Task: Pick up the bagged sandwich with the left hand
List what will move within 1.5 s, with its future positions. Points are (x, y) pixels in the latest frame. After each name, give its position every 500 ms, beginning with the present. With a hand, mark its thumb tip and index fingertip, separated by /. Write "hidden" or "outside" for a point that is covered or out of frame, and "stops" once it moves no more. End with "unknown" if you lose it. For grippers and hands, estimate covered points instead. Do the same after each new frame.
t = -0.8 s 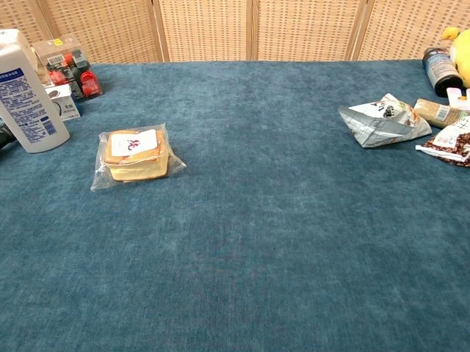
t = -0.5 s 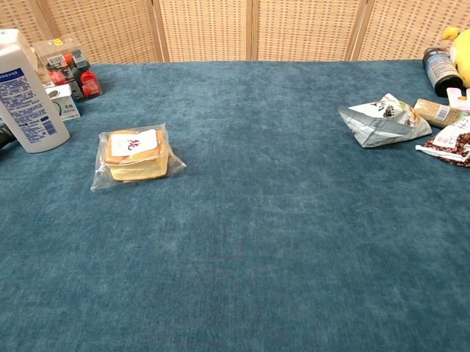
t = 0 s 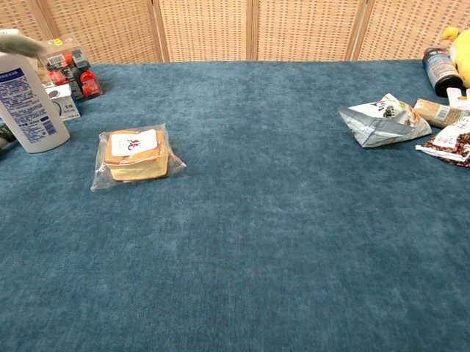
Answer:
bagged sandwich: (137, 156) (137, 156) (137, 156) (142, 111)
left robot hand: (3, 142)/(45, 50) (107, 167)/(145, 92) (138, 180)/(172, 122) (157, 136)/(176, 84)

